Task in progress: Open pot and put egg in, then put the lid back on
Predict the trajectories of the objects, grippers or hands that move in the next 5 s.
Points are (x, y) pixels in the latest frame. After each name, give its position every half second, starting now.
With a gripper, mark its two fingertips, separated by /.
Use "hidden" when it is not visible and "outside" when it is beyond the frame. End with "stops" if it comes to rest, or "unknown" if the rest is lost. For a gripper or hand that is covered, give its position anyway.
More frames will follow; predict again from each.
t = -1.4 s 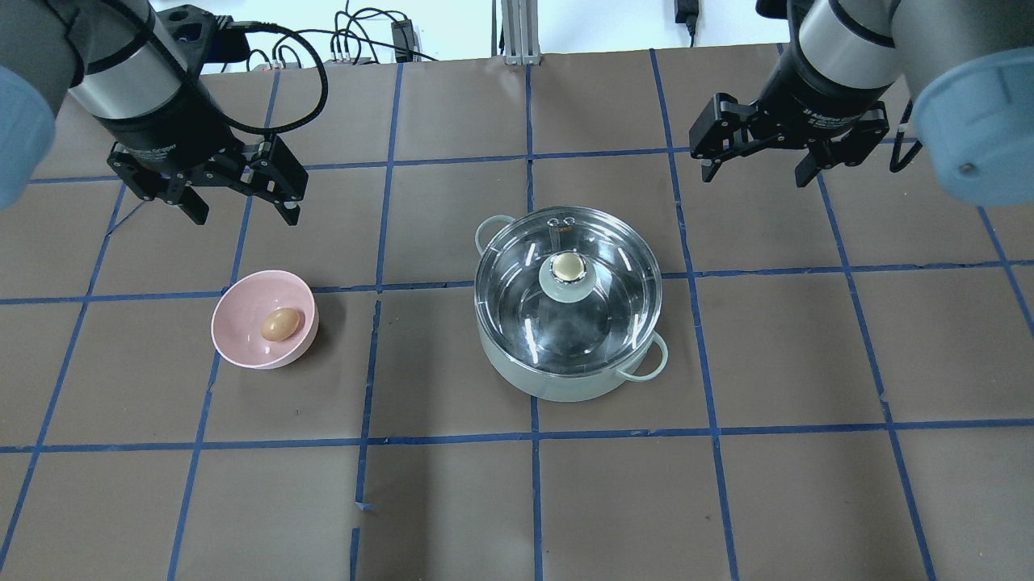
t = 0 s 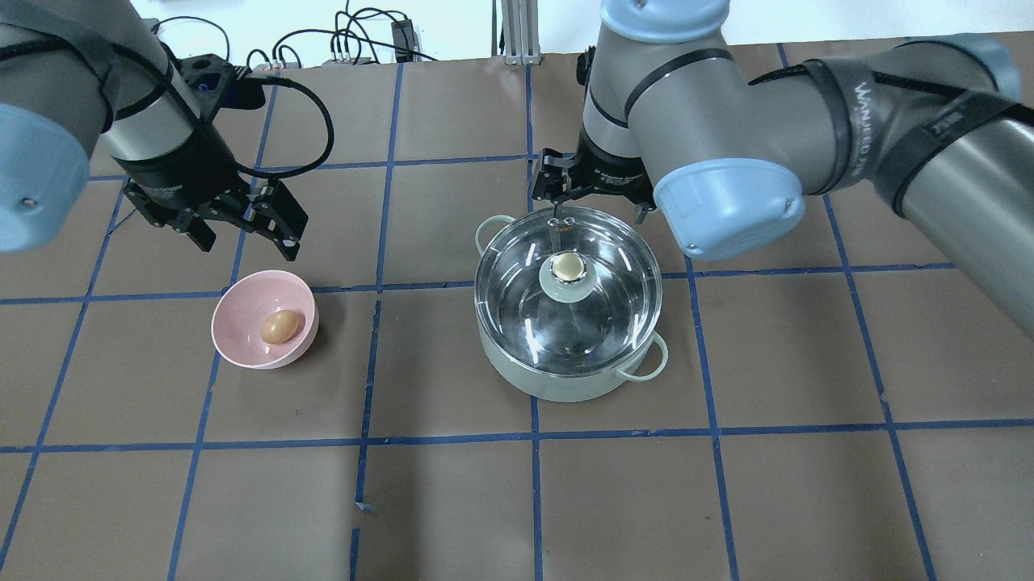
glass pot lid: (567, 289) (567, 289) (567, 289) (567, 289) (572, 293) (579, 274) (629, 231) (689, 196) (722, 186) stops
robot's left gripper: (215, 246)/(292, 254) (216, 282)/(279, 297) (202, 286)/(254, 308) (209, 283)/(254, 312) (220, 293)/(267, 318) (237, 303)/(284, 328) (241, 308)/(285, 333) (242, 299)/(285, 326) (247, 299)/(286, 330) (248, 310)/(283, 340) (251, 313)/(285, 343)
robot's right gripper: (563, 210)/(637, 217) (551, 243)/(621, 250) (541, 258)/(607, 265) (546, 264)/(601, 269) (555, 270)/(593, 274) (559, 243)/(597, 247) (601, 192)/(641, 198) (680, 155)/(722, 161) (711, 149)/(754, 155) stops

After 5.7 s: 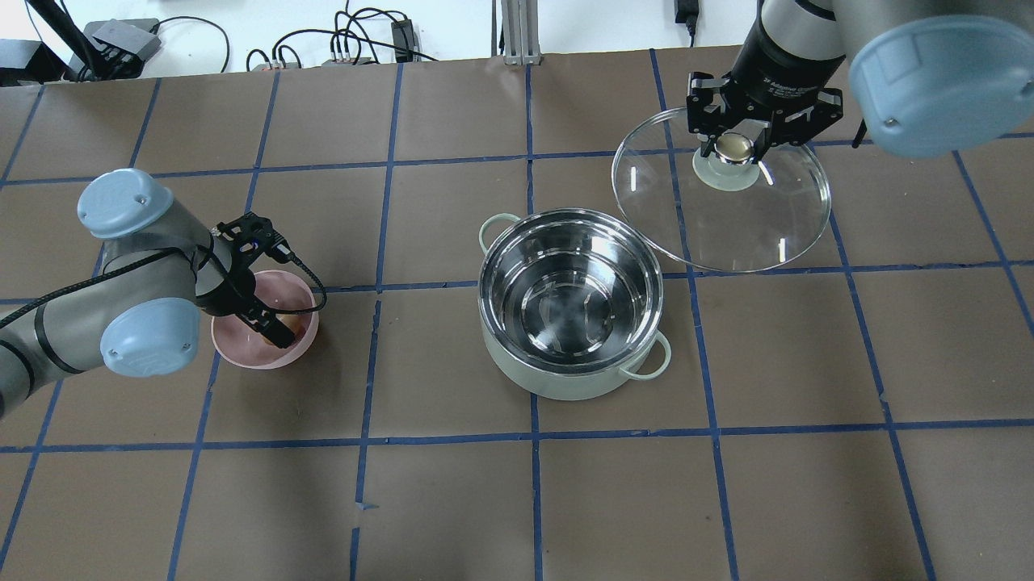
glass pot lid: (721, 189) (723, 189) (726, 192) (736, 194) (745, 195) (748, 199) (749, 198) (750, 197) (750, 197) (750, 197) (763, 194)
brown egg: (283, 328) (282, 331) (281, 332) (281, 332) (281, 332) (280, 332) (278, 331) (278, 329) (277, 317) (274, 289) (343, 265)
robot's left gripper: (254, 312)/(289, 341) (258, 307)/(292, 335) (263, 304)/(296, 332) (267, 307)/(295, 330) (269, 311)/(297, 334) (271, 314)/(296, 335) (274, 319)/(293, 334) (274, 316)/(293, 331) (269, 307)/(288, 322) (263, 280)/(286, 294) (323, 233)/(351, 244)
robot's right gripper: (708, 150)/(752, 156) (709, 150)/(753, 156) (712, 154)/(756, 160) (721, 157)/(764, 162) (734, 156)/(778, 160) (735, 161)/(778, 165) stops

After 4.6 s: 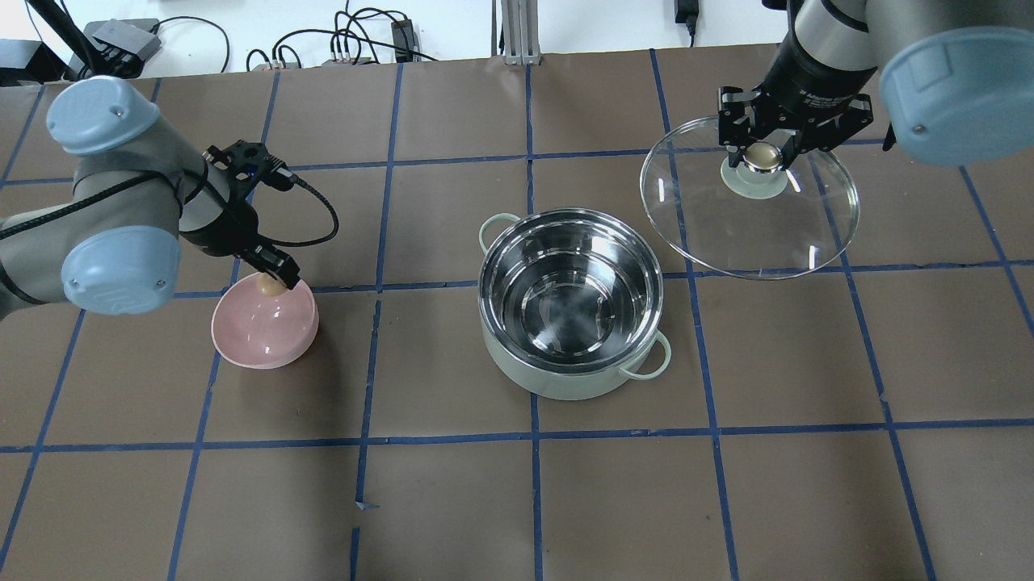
glass pot lid: (750, 197) (767, 194) (785, 190) (814, 186) (816, 187) (817, 187) (817, 187) (816, 187) (801, 190) (739, 198) (617, 211)
brown egg: (273, 282) (364, 260) (455, 240) (542, 247) (570, 257) (589, 267) (591, 273) (597, 271) stops
robot's left gripper: (271, 269)/(294, 283) (343, 227)/(372, 237) (448, 228)/(480, 232) (529, 237)/(560, 238) (563, 244)/(594, 242) (575, 258)/(605, 256) (574, 263)/(605, 261) (564, 249)/(617, 244) (511, 221)/(570, 213) (411, 226)/(475, 220) (327, 225)/(403, 222)
robot's right gripper: (737, 160)/(780, 163) (747, 158)/(791, 161) (775, 152)/(819, 156) (805, 150)/(849, 153) (807, 151)/(850, 154) (807, 151)/(850, 154) (806, 151)/(850, 154) (806, 151)/(850, 154) (801, 152)/(846, 155) (731, 161)/(775, 165) (605, 175)/(645, 182)

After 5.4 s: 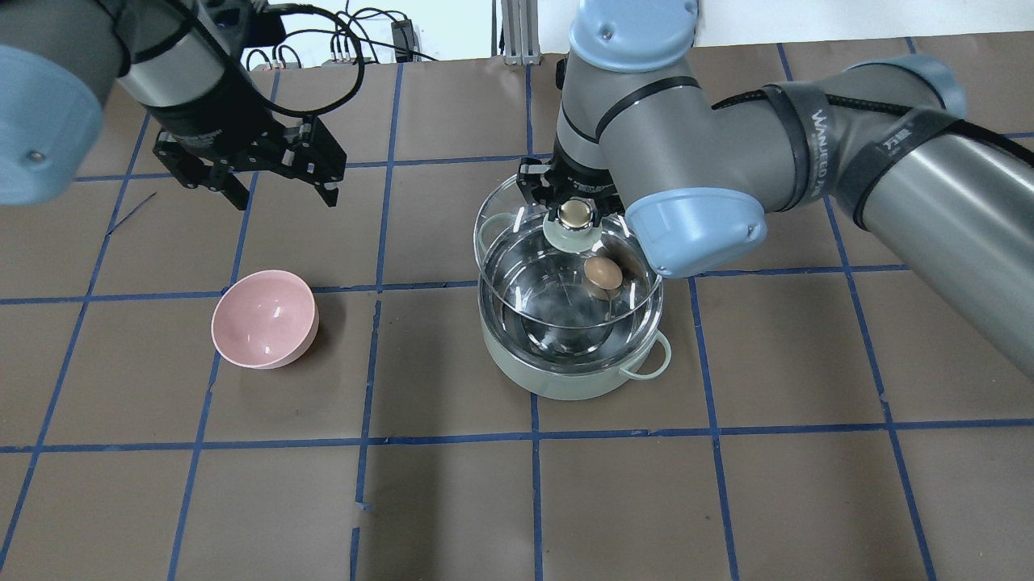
glass pot lid: (569, 249) (570, 271) (573, 279) (575, 287) (577, 291) stops
robot's left gripper: (250, 204)/(331, 200) (209, 187)/(293, 186) (217, 184)/(300, 182) (215, 193)/(298, 189) (220, 200)/(302, 197) stops
robot's right gripper: (557, 213)/(595, 219) (558, 235)/(596, 241) (562, 251)/(600, 258) (564, 257)/(602, 264) (563, 258)/(601, 265) (561, 257)/(604, 265) (560, 251)/(609, 260) (574, 215)/(629, 226) (663, 159)/(741, 171) (713, 165)/(795, 178) (712, 164)/(795, 178)

